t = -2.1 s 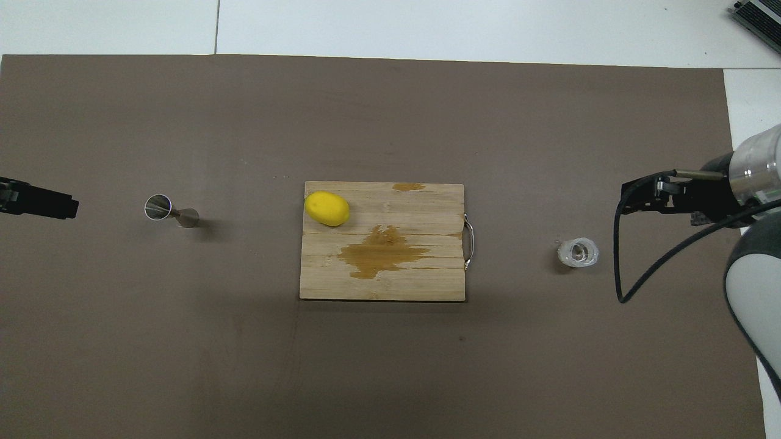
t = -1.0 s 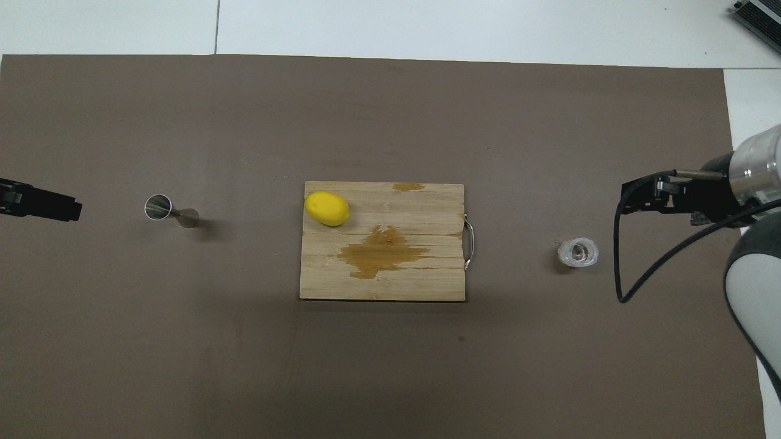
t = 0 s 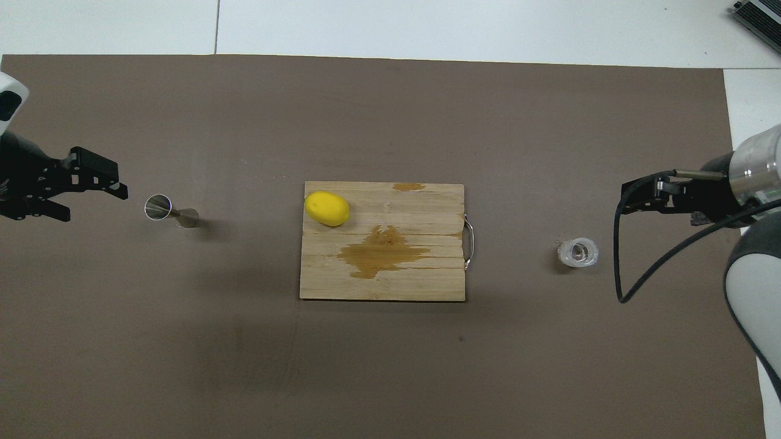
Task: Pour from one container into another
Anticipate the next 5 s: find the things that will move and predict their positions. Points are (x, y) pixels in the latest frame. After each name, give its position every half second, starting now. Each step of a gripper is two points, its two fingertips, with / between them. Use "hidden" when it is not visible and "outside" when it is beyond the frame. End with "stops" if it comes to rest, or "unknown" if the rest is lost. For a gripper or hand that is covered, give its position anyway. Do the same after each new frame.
robot's left gripper: (120, 193)/(65, 214) (104, 187)/(66, 224) (109, 177)/(88, 224) (114, 173)/(107, 220) (140, 184)/(137, 228) (160, 188)/(159, 232) (166, 185)/(165, 228) (168, 183)/(168, 227) (172, 184)/(172, 227) stops

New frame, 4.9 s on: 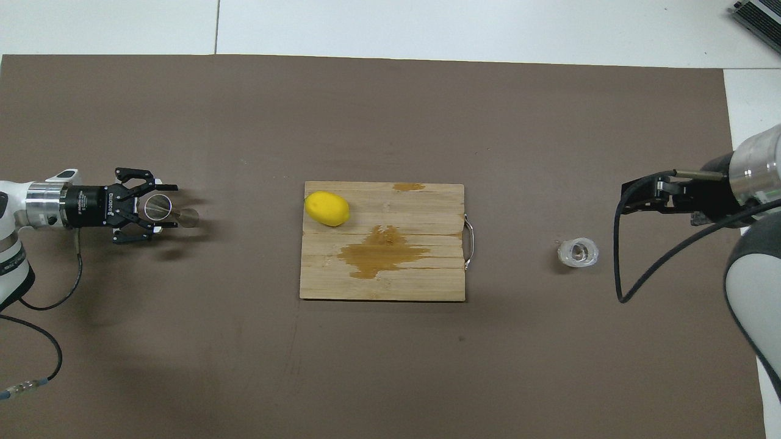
steel jigger: (171, 211) (171, 211) (170, 209) (170, 207) (168, 206) (167, 201) (176, 189) (210, 179) (265, 182) (317, 192) (364, 205)
robot's left gripper: (174, 188)/(173, 223) (175, 191)/(175, 220) (176, 195)/(176, 217) (174, 198)/(174, 215) (173, 201)/(173, 215) (171, 195)/(172, 209) (181, 183)/(182, 197) (220, 173)/(221, 187) (273, 176)/(275, 190) (322, 185)/(326, 199) (368, 198)/(372, 212)

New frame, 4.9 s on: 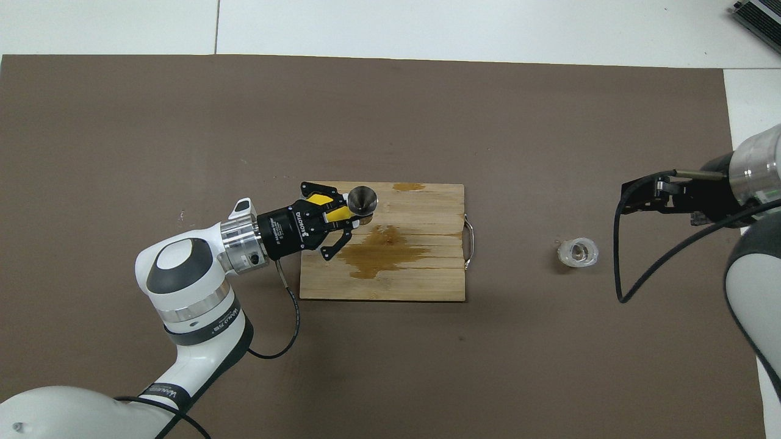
steel jigger: (362, 204) (373, 218) (386, 227) (387, 228) (388, 231) (388, 232) (388, 232) (386, 234) (382, 230) stops
robot's left gripper: (364, 196)/(369, 210) (374, 209)/(379, 221) (386, 218)/(391, 229) (386, 220)/(391, 231) (386, 222)/(391, 233) (386, 223)/(390, 233) (386, 224)/(390, 234) (385, 224)/(391, 237) (383, 221)/(391, 240) (374, 212)/(390, 248) (366, 203)/(385, 245)

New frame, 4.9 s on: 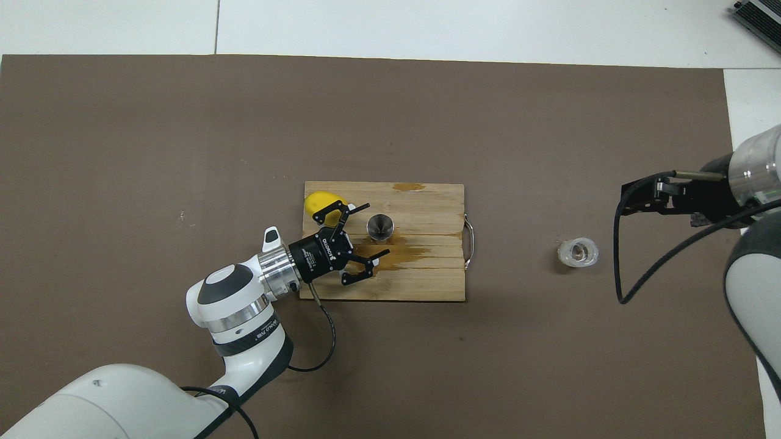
robot's left gripper: (368, 205)/(386, 247) (356, 198)/(376, 239) (335, 191)/(354, 234) (305, 179)/(324, 225) (288, 168)/(303, 216) (267, 155)/(273, 206) (207, 139)/(201, 194) (170, 123)/(152, 175) (146, 124)/(108, 160) (111, 115)/(57, 131) (102, 142)/(40, 139)
robot's right gripper: (692, 218)/(626, 208) (690, 218)/(623, 210) (685, 215)/(623, 224) (675, 206)/(628, 239) (652, 208)/(625, 251) (634, 210)/(615, 255) (623, 220)/(609, 264) (600, 230)/(592, 274) (595, 236)/(590, 279) (587, 238)/(581, 279) (580, 237)/(573, 277)

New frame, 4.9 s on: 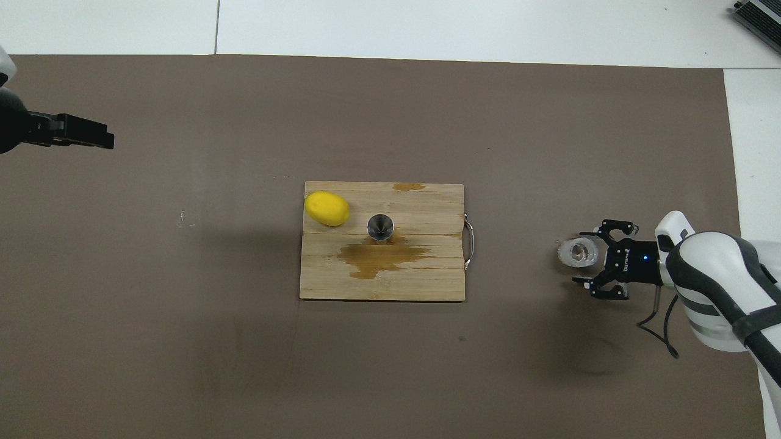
small clear glass: (577, 254) (577, 254) (576, 253) (573, 252) (571, 254) (565, 252) (548, 244) (523, 231) (498, 225) (469, 224) (450, 232)
robot's left gripper: (106, 140)/(46, 138) (108, 166)/(42, 156) (101, 178)/(32, 168) (108, 179)/(40, 168) (107, 180)/(39, 170) (100, 180)/(32, 170) (98, 182)/(30, 173) (83, 190)/(13, 183) stops
robot's right gripper: (581, 237)/(574, 278) (579, 236)/(572, 277) (568, 236)/(561, 275) (567, 236)/(560, 275) (563, 241)/(558, 267) (558, 239)/(554, 264) (541, 231)/(536, 257) (514, 218)/(507, 243) (496, 213)/(488, 238) (468, 213)/(459, 239) (451, 224)/(442, 250)

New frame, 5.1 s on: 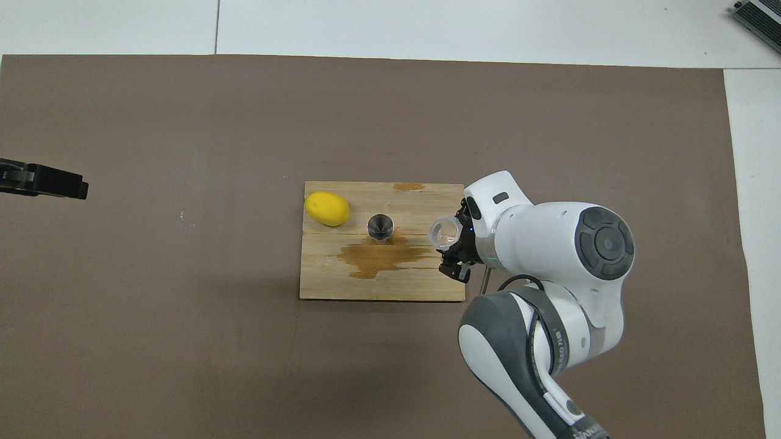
small clear glass: (447, 233) (430, 227) (421, 222) (411, 222) (407, 222) hidden hidden hidden hidden hidden (413, 217)
robot's right gripper: (450, 223)/(441, 249) (438, 216)/(429, 243) (430, 212)/(422, 238) (422, 210)/(414, 236) (419, 209)/(411, 235) (416, 206)/(410, 233) (423, 202)/(417, 229) (414, 206)/(409, 233) stops

